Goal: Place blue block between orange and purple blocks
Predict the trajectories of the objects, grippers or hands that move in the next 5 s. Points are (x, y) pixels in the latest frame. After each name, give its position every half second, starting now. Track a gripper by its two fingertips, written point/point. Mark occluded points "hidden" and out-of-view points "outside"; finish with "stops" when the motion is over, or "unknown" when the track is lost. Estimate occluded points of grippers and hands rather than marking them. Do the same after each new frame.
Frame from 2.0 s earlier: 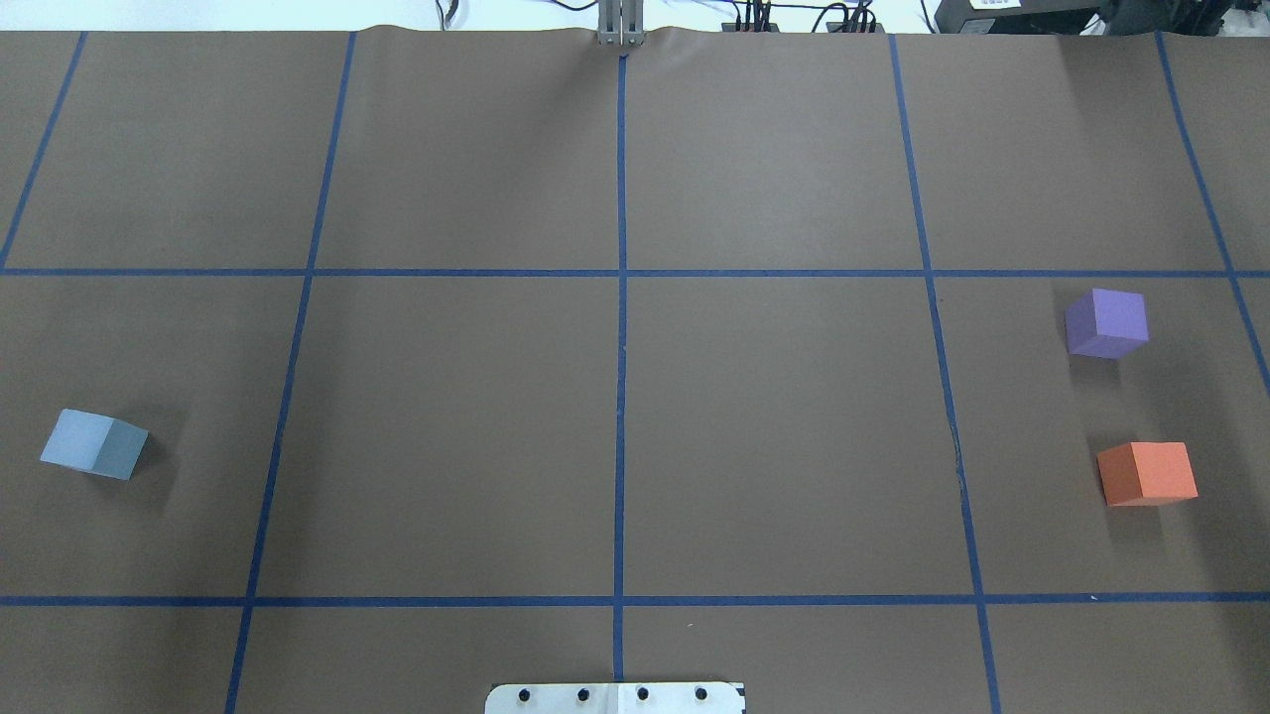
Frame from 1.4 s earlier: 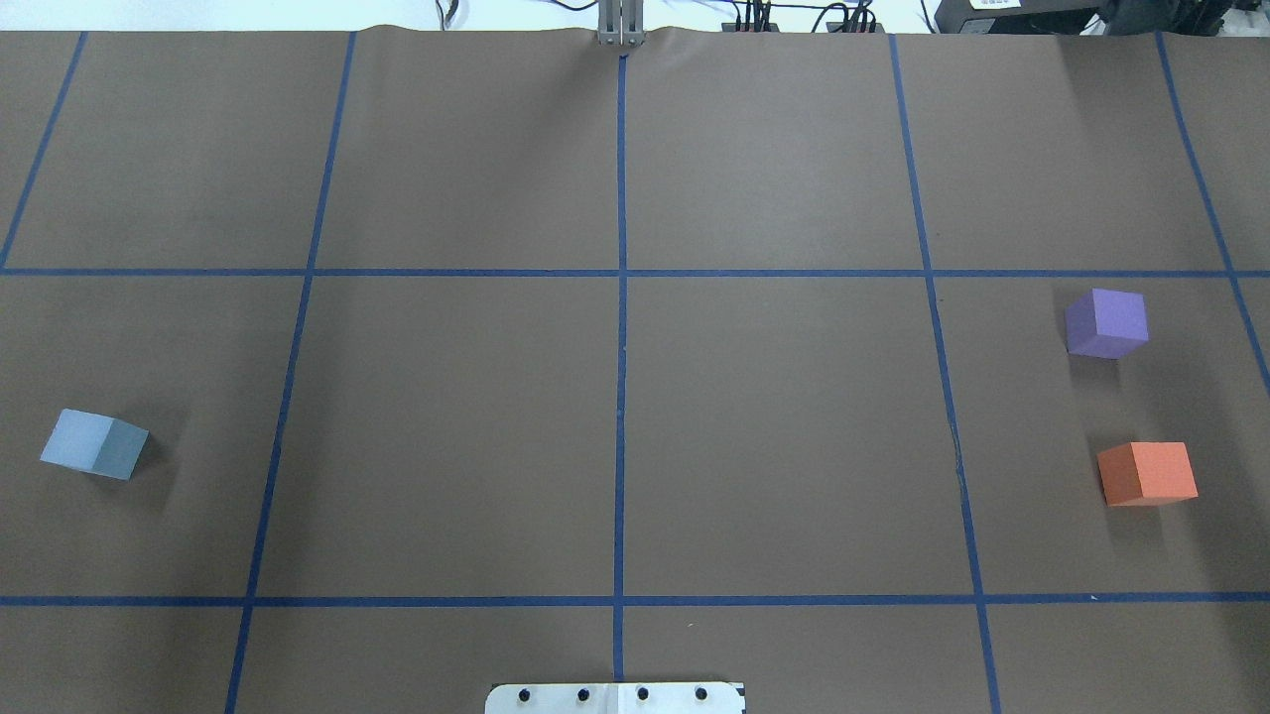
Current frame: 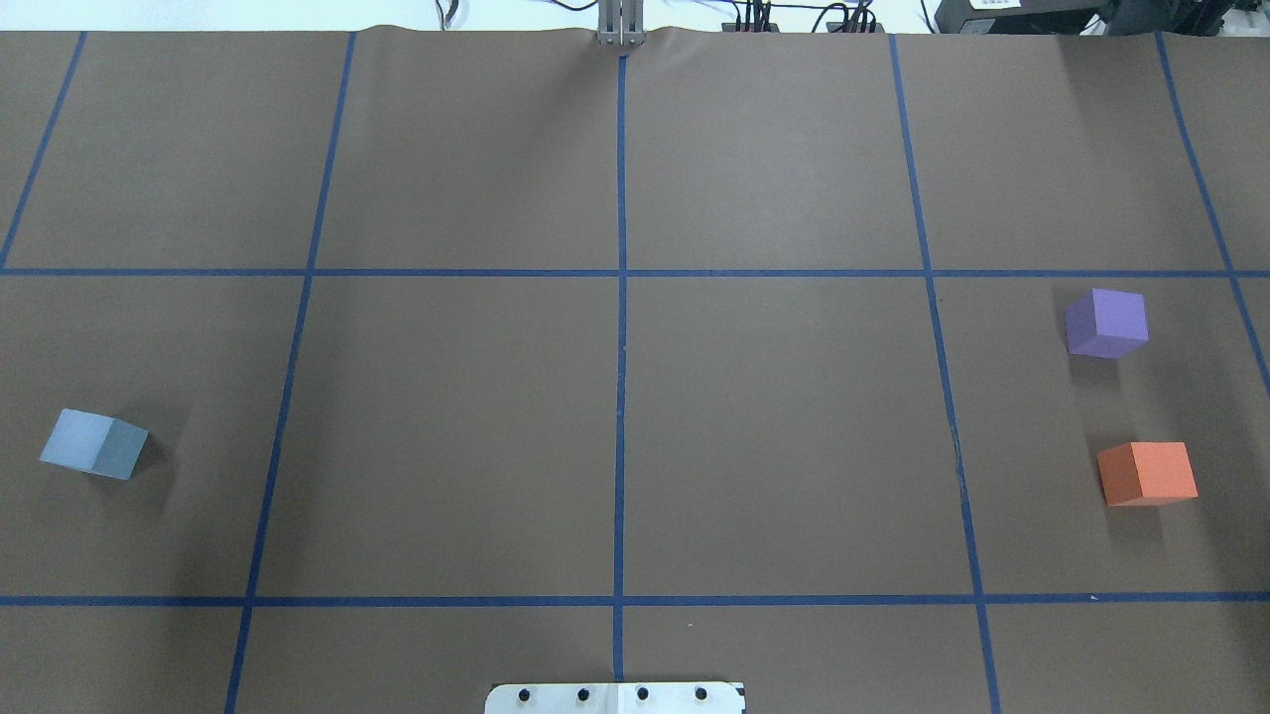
light blue block: (95, 444) (95, 444) (95, 444) (93, 443) (103, 436) (140, 418) (292, 360) (501, 356) (592, 364) (617, 376) (617, 383)
robot's left gripper: outside outside/(4, 382) (60, 420)/(125, 435) (61, 437)/(128, 453) (85, 443)/(131, 455) (128, 421)/(171, 434) (280, 360)/(327, 369) (500, 356)/(548, 361) (580, 363)/(628, 365) (596, 380)/(650, 382) (584, 354)/(659, 357)

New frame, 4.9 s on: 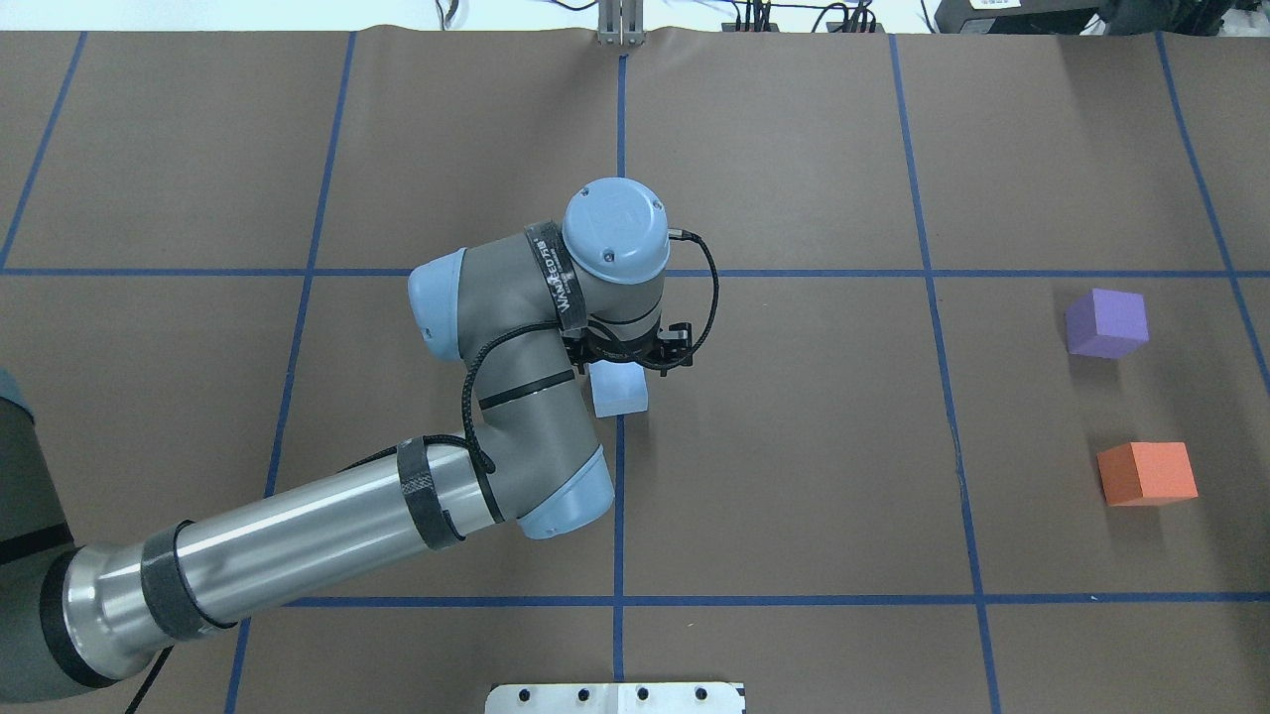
light blue block: (617, 383) (617, 383) (617, 383) (617, 383) (617, 383) (617, 383) (617, 383) (618, 383) (624, 379) (712, 316) (894, 251)
robot's left gripper: (588, 365)/(662, 367) (517, 287)/(600, 298) (352, 266)/(441, 277) (120, 230)/(209, 253) outside outside outside stops
robot's right gripper: outside outside (1106, 217)/(1177, 217) (825, 259)/(905, 262) (669, 304)/(753, 309) (591, 332)/(672, 338) (567, 370)/(643, 368) (580, 397)/(653, 389) (589, 394)/(644, 387) (642, 338)/(691, 336) (857, 267)/(907, 264)

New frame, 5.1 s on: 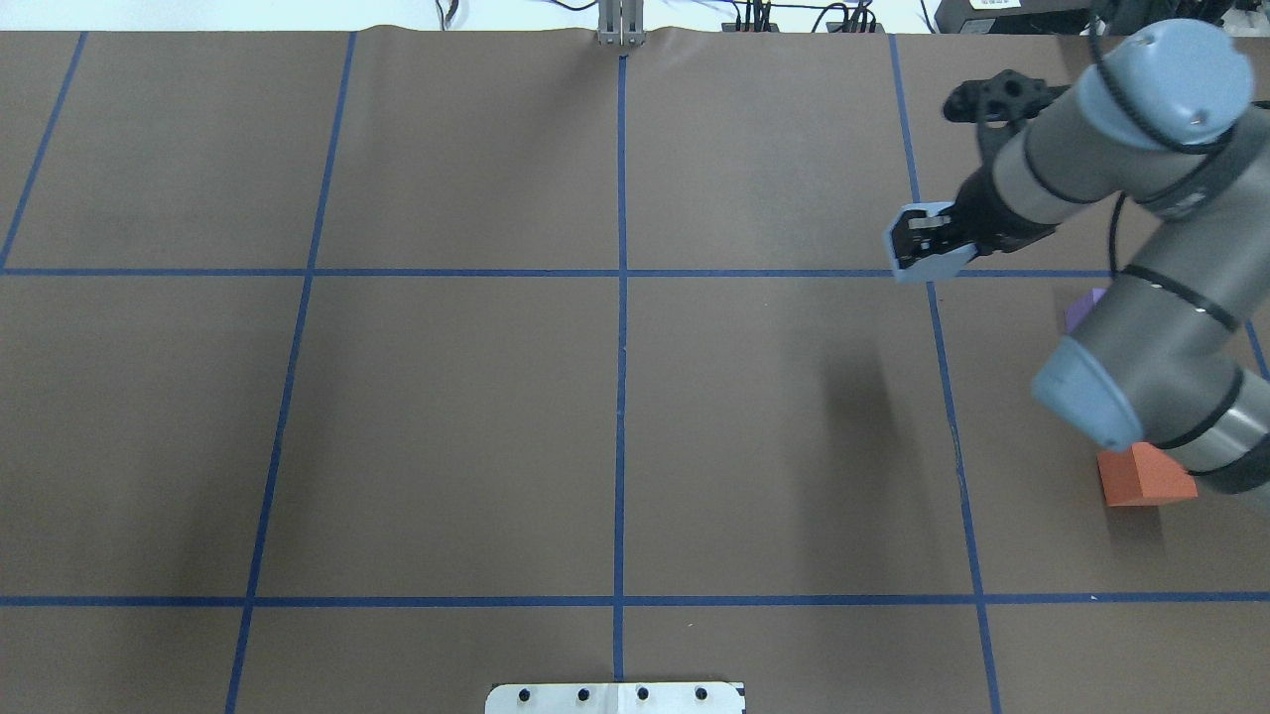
light blue block: (929, 242) (1108, 275) (1173, 317) (1146, 366) (1139, 381) (1130, 389) (1121, 397) (1113, 405) stops
robot's right gripper: (895, 264)/(946, 261) (1124, 292)/(1176, 289) (1125, 334)/(1174, 339) (1105, 379)/(1152, 384) (1098, 395)/(1145, 400) (1082, 413)/(1129, 415) (1081, 416)/(1128, 417) (1071, 411)/(1138, 412) (1140, 362)/(1212, 360) outside outside

